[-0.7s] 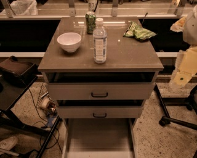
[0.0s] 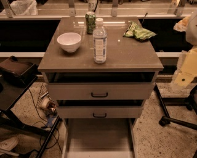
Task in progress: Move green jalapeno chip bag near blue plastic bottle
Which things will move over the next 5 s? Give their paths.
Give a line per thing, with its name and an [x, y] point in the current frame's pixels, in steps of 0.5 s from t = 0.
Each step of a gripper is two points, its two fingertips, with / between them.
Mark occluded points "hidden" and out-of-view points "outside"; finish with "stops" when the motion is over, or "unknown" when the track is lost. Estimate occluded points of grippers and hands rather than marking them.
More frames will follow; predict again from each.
robot gripper with yellow fingers: [176, 89]/[172, 84] [165, 70]/[163, 66] [154, 52]/[153, 48] [145, 39]/[145, 36] [141, 40]/[141, 37] [125, 40]/[126, 37] [123, 41]/[123, 38] [123, 40]/[124, 37] [123, 37]/[123, 34] [123, 36]/[123, 33] [125, 35]/[126, 32]

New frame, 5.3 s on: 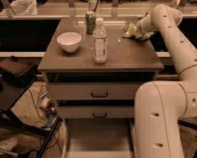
green jalapeno chip bag: [137, 32] [136, 32] [135, 32] [138, 26] [145, 21] [165, 20] [174, 24] [174, 30] [166, 31] [157, 27] [154, 28]
robot gripper with yellow fingers: [127, 35]/[127, 32] [128, 34]/[128, 32] [127, 33]/[127, 31] [132, 24]/[132, 22] [143, 16]/[143, 14] [162, 15]/[162, 13] [172, 17]/[173, 15] [173, 23]/[174, 21] [166, 26]/[167, 24] [156, 22]/[157, 20] [153, 24]/[154, 22]

